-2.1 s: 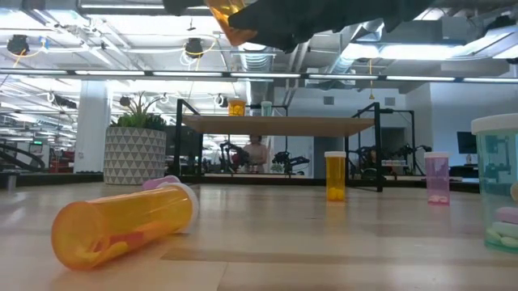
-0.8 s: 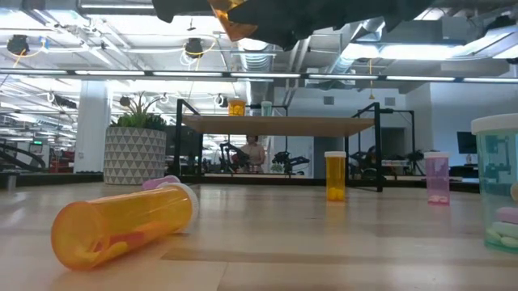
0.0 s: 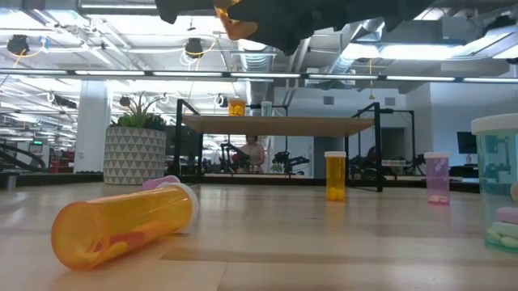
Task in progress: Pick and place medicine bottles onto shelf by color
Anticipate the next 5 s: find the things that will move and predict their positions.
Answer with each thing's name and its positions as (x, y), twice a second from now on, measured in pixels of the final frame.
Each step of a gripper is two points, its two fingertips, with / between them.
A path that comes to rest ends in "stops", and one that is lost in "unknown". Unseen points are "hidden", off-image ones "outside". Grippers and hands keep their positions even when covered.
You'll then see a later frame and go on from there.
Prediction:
wide orange pill bottle: (229, 8) (230, 9) (226, 26) (231, 61) (240, 86) (235, 96) (234, 91) (231, 95) (233, 101) stops
robot's left gripper: (233, 2)/outside (233, 1)/outside (228, 25)/(235, 11) (229, 63)/(237, 57) (240, 86)/(248, 84) (233, 95)/(243, 93) (231, 87)/(240, 84) (231, 93)/(240, 90) (233, 103)/(243, 100) (233, 100)/(245, 96) (232, 57)/(245, 52)
robot's right gripper: (231, 14)/(233, 34) (236, 25)/(239, 50) (288, 48)/(291, 71) (290, 47)/(293, 69) (289, 47)/(292, 69) (289, 43)/(292, 66) (287, 41)/(290, 64) (282, 34)/(285, 58) (282, 35)/(285, 58) (281, 37)/(285, 60) (294, 50)/(300, 68)

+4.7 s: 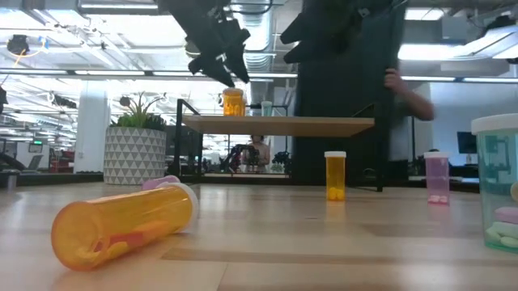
robot's left gripper: (234, 88)/(247, 83) (213, 22)/(223, 19) outside outside outside outside outside outside outside stops
robot's right gripper: (282, 39)/(286, 61) (320, 39)/(324, 59) (379, 9)/(369, 40) (400, 4)/(379, 48) outside outside/(461, 23) (484, 19)/(449, 62) outside/(464, 105) outside/(476, 139) outside/(477, 134) outside/(485, 170)

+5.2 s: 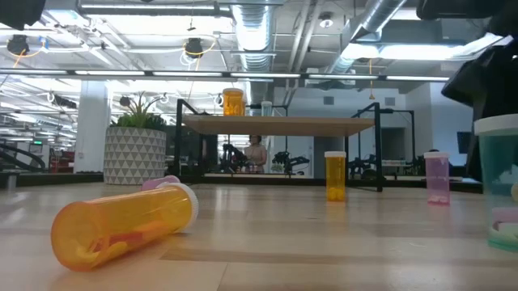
teal pill bottle: (511, 183) (487, 141) (306, 29) (276, 60) (264, 89) (268, 100) (266, 102) (266, 105) stops
robot's right gripper: outside/(487, 169) (498, 105)/(470, 125) (302, 10)/(303, 25) (266, 49)/(271, 56) (259, 84)/(264, 89) (264, 90)/(270, 95) (261, 96)/(267, 100) (261, 105)/(267, 109) (260, 105)/(266, 109) (260, 102)/(270, 109) (293, 71)/(301, 81)

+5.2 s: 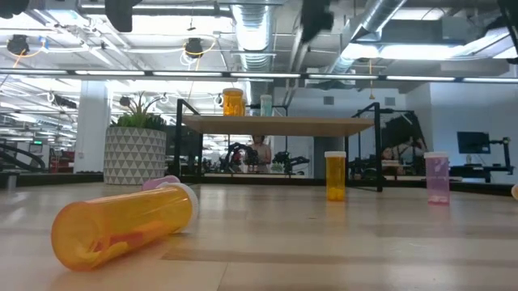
teal pill bottle: hidden hidden hidden hidden hidden hidden hidden hidden (382, 61) (300, 52) (278, 61)
robot's right gripper: (304, 28)/(306, 46) outside outside outside outside outside outside outside (451, 39)/(447, 54) (288, 36)/(293, 46) (275, 39)/(280, 48)

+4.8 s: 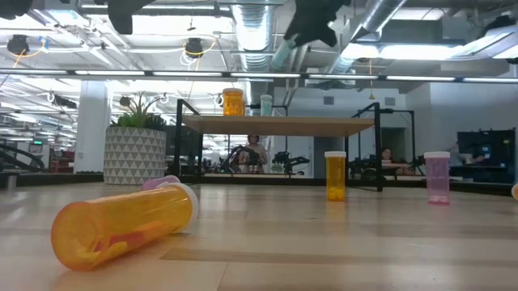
teal pill bottle: (282, 54) (270, 74) (269, 85) (268, 97) (267, 102) (267, 102) (269, 102) (270, 103) (267, 102) stops
robot's left gripper: outside (176, 0)/outside stops
robot's right gripper: (283, 38)/(288, 48) (271, 62)/(276, 70) (267, 91)/(273, 97) (264, 90)/(269, 96) (263, 90)/(269, 97) (262, 90)/(268, 96) (265, 90)/(272, 97) (267, 92)/(272, 98) (262, 91)/(267, 96) stops

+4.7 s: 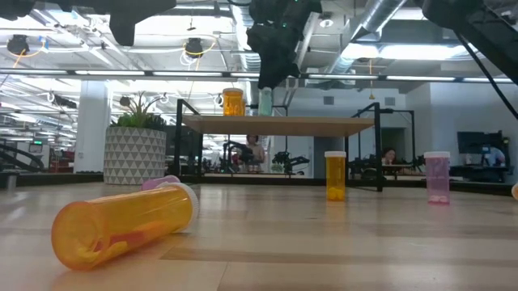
slim orange pill bottle: (335, 176) (335, 176) (335, 176) (335, 176) (335, 176) (335, 176) (335, 176) (335, 176) (336, 175) (337, 173) (328, 144)
robot's left gripper: (176, 2)/outside (176, 2)/outside (176, 3)/outside (176, 1)/outside (175, 0)/outside (176, 4)/outside (182, 10)/outside (190, 5)/outside stops
robot's right gripper: (260, 90)/(265, 95) (259, 89)/(265, 95) (274, 79)/(280, 86) (304, 1)/(307, 14) outside/(353, 2) (408, 96)/(406, 101) (364, 114)/(362, 123) (339, 148)/(341, 157) (333, 158)/(337, 164) (336, 159)/(339, 163) (328, 125)/(330, 131)

